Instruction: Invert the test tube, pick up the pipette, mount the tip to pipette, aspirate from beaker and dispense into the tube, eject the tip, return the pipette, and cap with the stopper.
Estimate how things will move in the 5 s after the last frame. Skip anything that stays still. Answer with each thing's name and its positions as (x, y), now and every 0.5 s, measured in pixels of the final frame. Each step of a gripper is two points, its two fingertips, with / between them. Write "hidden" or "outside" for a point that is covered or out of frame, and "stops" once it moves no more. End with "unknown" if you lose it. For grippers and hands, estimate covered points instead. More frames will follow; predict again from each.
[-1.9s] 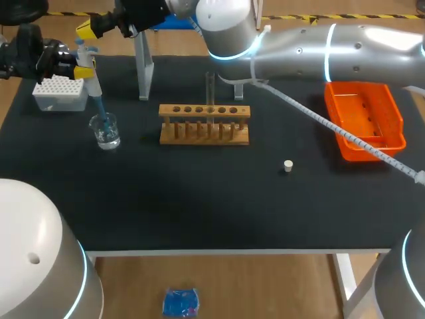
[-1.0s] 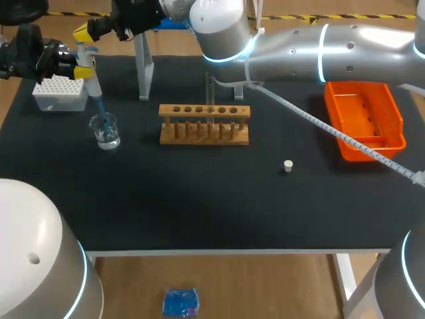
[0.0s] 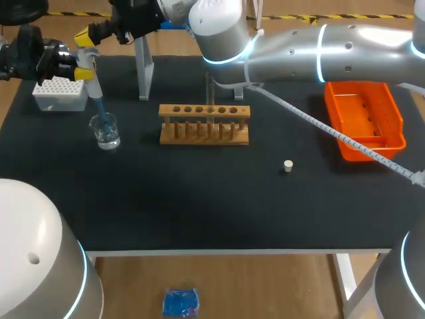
white and blue pipette: (89, 78) (90, 78) (90, 78) (89, 77) (89, 76) (89, 76) (89, 76) (89, 76) (89, 76) (87, 73) (92, 54)
translucent blue pipette tip: (107, 130) (108, 130) (108, 130) (108, 129) (108, 128) (108, 128) (108, 128) (108, 128) (108, 128) (106, 124) (110, 111)
robot's left gripper: (95, 65)/(93, 71) (95, 66)/(93, 72) (95, 65)/(93, 71) (95, 64)/(93, 70) (95, 64)/(93, 70) (95, 64)/(93, 70) (95, 64)/(93, 70) (95, 64)/(93, 70) (95, 64)/(93, 70) (93, 62)/(91, 68) (87, 45)/(85, 51)
robot's right gripper: (75, 43)/(75, 43) (76, 48)/(76, 48) (74, 39)/(74, 38) (97, 29)/(100, 11) (171, 43)/(174, 16) (246, 61)/(245, 35) (266, 85)/(262, 59) (254, 95)/(250, 70) stops

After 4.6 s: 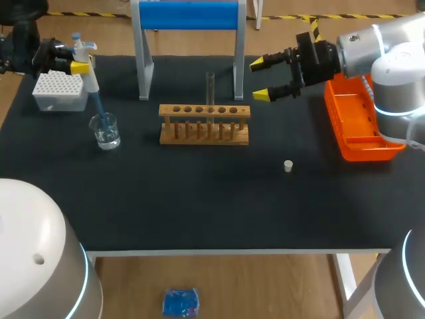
white and blue pipette: (86, 72) (94, 50) (101, 28) (141, 20) (182, 12) (203, 11) stops
translucent blue pipette tip: (106, 124) (111, 107) (116, 91) (152, 76) (188, 60) (208, 58) stops
robot's left gripper: (91, 59)/(89, 65) (88, 42)/(85, 48) (107, 8)/(105, 13) outside outside outside stops

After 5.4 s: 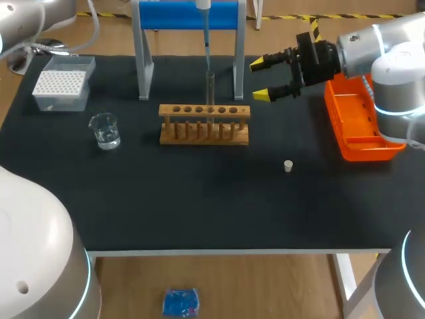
translucent blue pipette tip: (209, 59) (210, 62) (211, 64) (211, 68) (206, 72) (206, 68) (210, 68) (213, 68) (212, 70) stops

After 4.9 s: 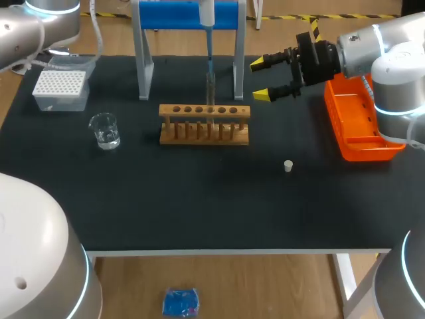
white and blue pipette: (207, 16) (207, 17) (207, 17) (207, 17) (207, 18) (207, 19) (208, 21) (209, 24) (210, 25) (210, 27) (209, 28)
translucent blue pipette tip: (211, 72) (211, 74) (211, 75) (210, 75) (210, 76) (209, 77) (210, 80) (210, 82) (211, 83) stops
robot's left gripper: outside outside outside outside outside outside/(213, 2) outside/(214, 6) (218, 3)/(215, 9) (220, 5)/(217, 11) (219, 8)/(216, 14) (218, 9)/(215, 15)

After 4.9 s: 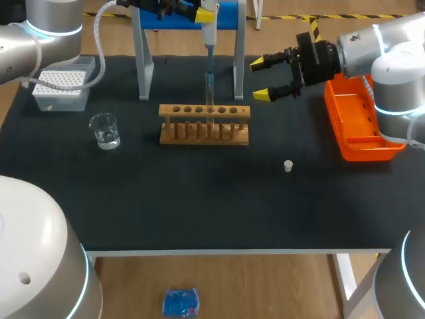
robot's right gripper: (251, 95)/(248, 70) (251, 95)/(248, 70) (251, 95)/(248, 70) (251, 95)/(248, 70) (251, 95)/(248, 70) (251, 95)/(248, 70) (268, 60)/(267, 35) (274, 24)/outside (263, 18)/outside (254, 12)/outside outside

